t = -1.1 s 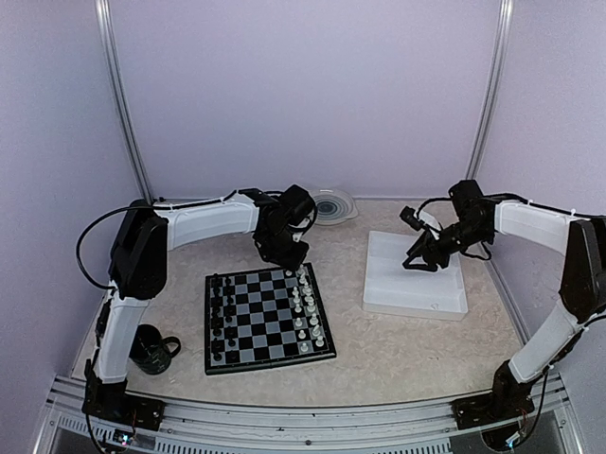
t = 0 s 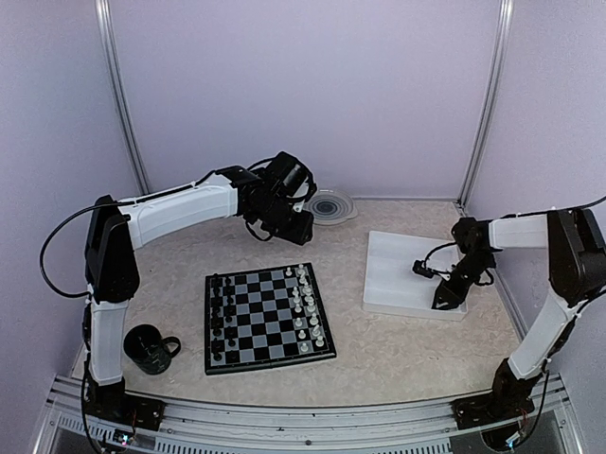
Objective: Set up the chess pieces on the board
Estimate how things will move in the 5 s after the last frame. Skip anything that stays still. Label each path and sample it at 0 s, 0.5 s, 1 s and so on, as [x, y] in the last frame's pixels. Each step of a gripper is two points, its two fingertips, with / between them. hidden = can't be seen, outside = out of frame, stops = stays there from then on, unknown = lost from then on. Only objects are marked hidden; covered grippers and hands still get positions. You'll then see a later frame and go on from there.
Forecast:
white chess pawn: [435, 306] [434, 305] [411, 248] [398, 232] [400, 219] [401, 211] [401, 211] [386, 221] [341, 247] [296, 272] [284, 283]
robot's left gripper: [297, 234]/[311, 239] [300, 236]/[314, 240] [334, 243]/[348, 247] [369, 212]/[387, 218] [387, 216]/[401, 221] [397, 211]/[408, 215] [402, 215]/[403, 216] [389, 214]/[391, 215] [311, 227]/[312, 227] [279, 270]/[281, 270] [283, 280]/[285, 280]
robot's right gripper: [434, 310]/[439, 302] [433, 304]/[436, 300] [409, 242]/[411, 240] [398, 225]/[397, 227] [402, 207]/[400, 210] [401, 206]/[400, 210] [401, 206]/[399, 210] [415, 200]/[411, 207] [430, 211]/[431, 212] [429, 216]/[431, 216] [429, 220]/[431, 220]

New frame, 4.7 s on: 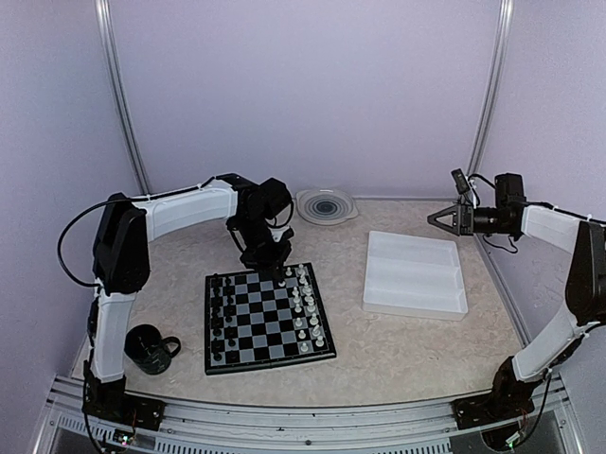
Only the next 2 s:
robot's left gripper: [280, 281]/[281, 281] [287, 279]/[288, 279] [289, 282]/[290, 282] [289, 278]/[294, 278] [288, 273]/[294, 274]

